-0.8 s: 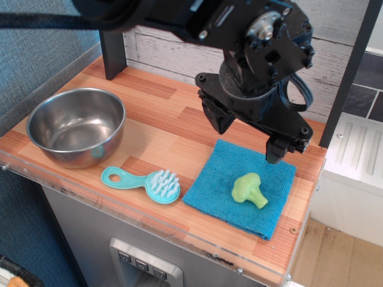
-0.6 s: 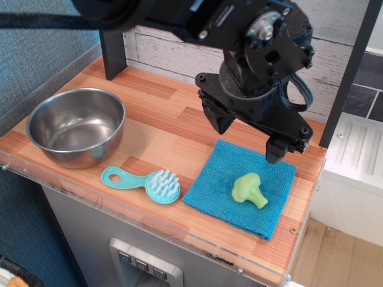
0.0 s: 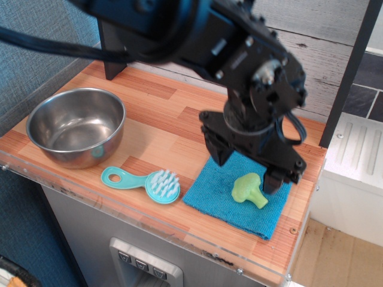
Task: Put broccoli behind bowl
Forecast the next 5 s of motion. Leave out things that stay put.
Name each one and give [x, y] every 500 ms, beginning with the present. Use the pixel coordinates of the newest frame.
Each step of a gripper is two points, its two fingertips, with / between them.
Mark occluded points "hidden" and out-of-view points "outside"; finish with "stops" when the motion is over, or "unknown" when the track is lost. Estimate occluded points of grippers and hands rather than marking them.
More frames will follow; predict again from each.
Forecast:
green toy broccoli: [249, 190] [249, 190] [248, 187] [246, 185] [241, 176] [227, 140] [196, 94] [172, 79] [153, 86] [143, 89] [141, 90]
black robot gripper: [220, 165]/[268, 193] [217, 183]/[263, 209] [222, 187]/[256, 205] [227, 187]/[249, 199] [221, 178]/[244, 190] [205, 144]/[230, 154] [176, 100]/[199, 106] [154, 85]/[174, 89] [137, 91]/[155, 94] [125, 97]/[151, 100] [121, 100]/[155, 104]

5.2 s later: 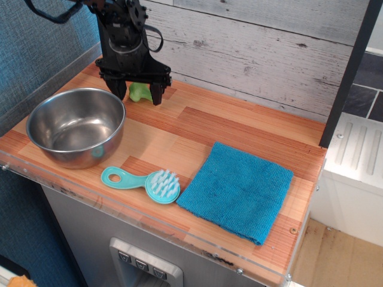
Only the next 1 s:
black robot gripper: [121, 100]/[157, 105] [121, 71]/[160, 77] [124, 51]/[165, 57]

